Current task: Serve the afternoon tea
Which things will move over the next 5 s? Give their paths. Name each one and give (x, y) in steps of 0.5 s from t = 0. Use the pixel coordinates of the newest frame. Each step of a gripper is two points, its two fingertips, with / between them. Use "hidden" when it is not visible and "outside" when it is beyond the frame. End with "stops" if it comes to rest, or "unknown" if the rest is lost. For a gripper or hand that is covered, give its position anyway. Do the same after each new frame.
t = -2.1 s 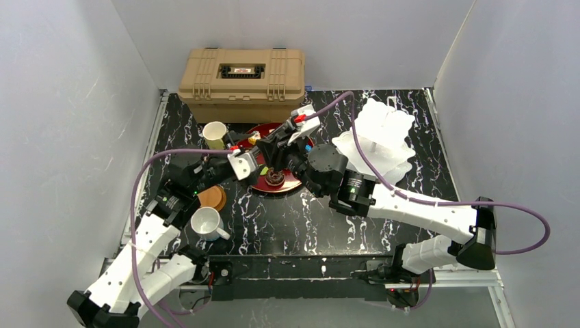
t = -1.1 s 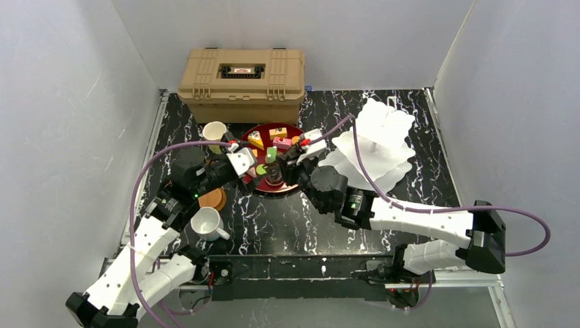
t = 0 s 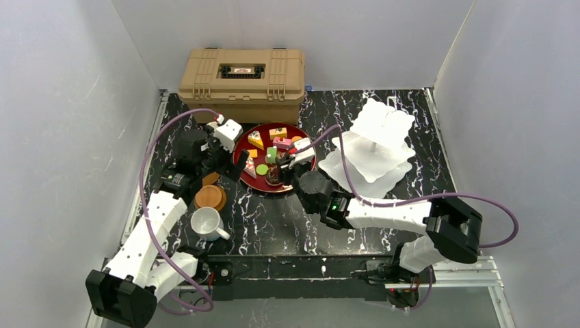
chocolate donut: (275, 178) (275, 178) (275, 178) (275, 178) (284, 171) (309, 159) (334, 165) hidden hidden hidden hidden
robot's right gripper: (276, 157)/(288, 153) (271, 162)/(285, 157) (270, 161)/(286, 156) (269, 163)/(284, 157) (277, 161)/(287, 157) (319, 148)/(331, 147) (340, 154)/(351, 153) (337, 153)/(348, 152) (333, 154)/(350, 153) (334, 155)/(351, 154) (337, 156)/(346, 156)

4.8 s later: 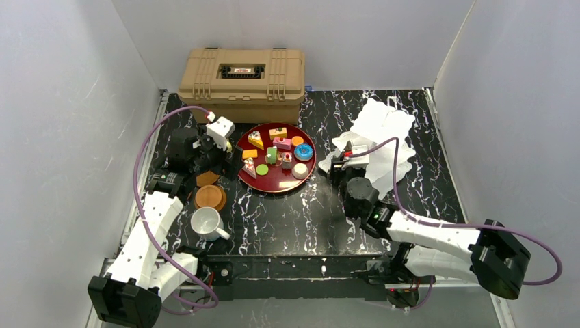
pink triangular cake slice: (248, 167) (248, 167) (248, 167) (248, 167) (248, 167) (248, 167) (248, 167) (248, 167) (248, 167) (274, 165) (318, 173)
robot's left gripper: (221, 149)/(244, 162) (222, 149)/(244, 163) (223, 149)/(244, 163) (223, 150)/(244, 163) (223, 150)/(244, 163) (217, 144)/(242, 156) (198, 146)/(224, 150) (200, 146)/(225, 149) (200, 145)/(225, 149) (202, 143)/(225, 147) (204, 140)/(227, 145)
robot's right gripper: (334, 156)/(349, 154) (341, 157)/(345, 156) (342, 159)/(346, 159) (343, 165)/(346, 164) (342, 162)/(346, 161) (298, 157)/(302, 156) (257, 156)/(268, 150) (244, 153)/(258, 146) (244, 148)/(251, 145) (267, 146)/(271, 144) (332, 154)/(337, 153)

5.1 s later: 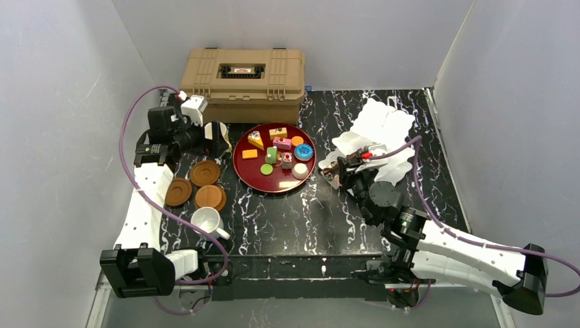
brown roll cake with cherry: (286, 160) (286, 160) (286, 160) (286, 160) (286, 160) (286, 160) (286, 160) hidden hidden hidden (300, 138)
robot's right gripper: (340, 156)/(345, 156) (359, 165)/(364, 164) (367, 170)/(373, 171) (368, 169)/(380, 171) (371, 169)/(384, 171) (361, 166)/(368, 165) (310, 157)/(319, 154) (279, 143)/(293, 139) (280, 142)/(291, 139) (281, 141)/(288, 139) (310, 118)/(318, 116)

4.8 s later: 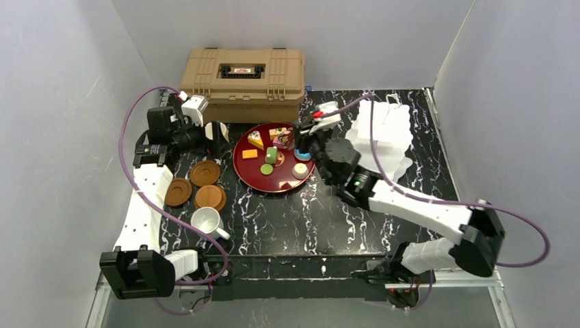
brown roll cake with cherry: (285, 140) (324, 137) hidden hidden hidden hidden hidden (363, 153) stops
robot's right gripper: (294, 122)/(302, 119) (338, 125)/(347, 123) (351, 137)/(359, 135) (355, 134)/(363, 132) (351, 135)/(369, 132) (351, 132)/(369, 128) (324, 132)/(339, 125) (280, 143)/(292, 137) (265, 130)/(278, 126) (260, 135)/(274, 132) (267, 134)/(273, 133)

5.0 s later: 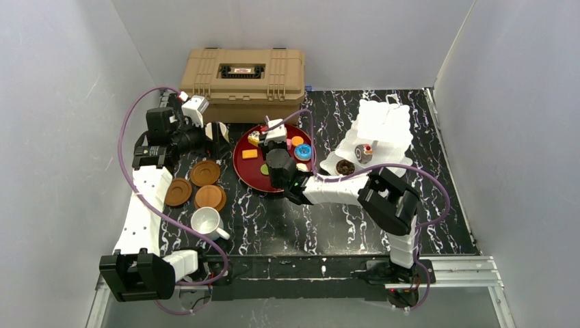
green roll cake: hidden hidden hidden (297, 146) (327, 152) (357, 163) hidden hidden hidden hidden hidden
robot's right gripper: (267, 134)/(273, 133) (263, 135)/(277, 132) (266, 134)/(274, 132) (282, 129)/(289, 127) (336, 131)/(344, 129) (374, 139)/(383, 139) (385, 137)/(394, 137) (383, 132)/(393, 133) (383, 132)/(400, 134) (352, 120)/(363, 117) (291, 139)/(299, 135)

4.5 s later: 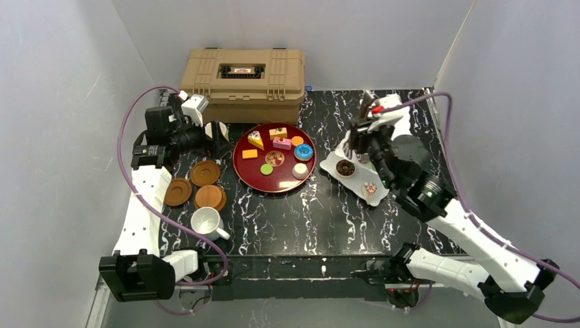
robot's right gripper: (349, 120)/(360, 117) (289, 139)/(298, 135) (281, 142)/(294, 136) (291, 146)/(305, 140) (294, 149)/(307, 144) (297, 148)/(303, 145) (321, 127)/(326, 126) (317, 138)/(321, 137) (293, 149)/(303, 145) (292, 145)/(304, 140) (294, 139)/(306, 135)

